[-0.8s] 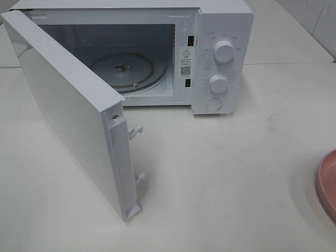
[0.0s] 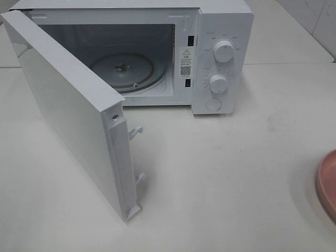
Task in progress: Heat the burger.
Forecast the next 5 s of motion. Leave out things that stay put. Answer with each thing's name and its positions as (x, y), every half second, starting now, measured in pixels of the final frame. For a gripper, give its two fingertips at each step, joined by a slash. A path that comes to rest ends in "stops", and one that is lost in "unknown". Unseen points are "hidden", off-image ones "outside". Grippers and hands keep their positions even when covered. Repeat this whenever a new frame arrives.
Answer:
white microwave door: (75, 111) (75, 111) (75, 111) (75, 111) (75, 111) (75, 111) (77, 110) (87, 104) (97, 85) (108, 66) (108, 64)
black robot gripper: outside outside outside outside outside outside (20, 79)/(26, 106) (44, 66)/(55, 88) (78, 56)/(96, 73) (113, 47)/(137, 59) (134, 51)/(157, 61)

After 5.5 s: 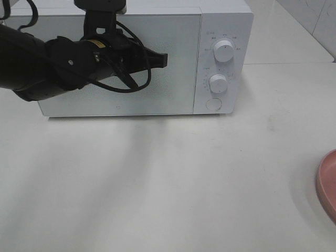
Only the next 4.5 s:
black robot gripper: (143, 49)/(167, 60) (98, 86)/(132, 92) (53, 123)/(96, 124) (26, 145)/(75, 144) outside outside outside outside outside outside

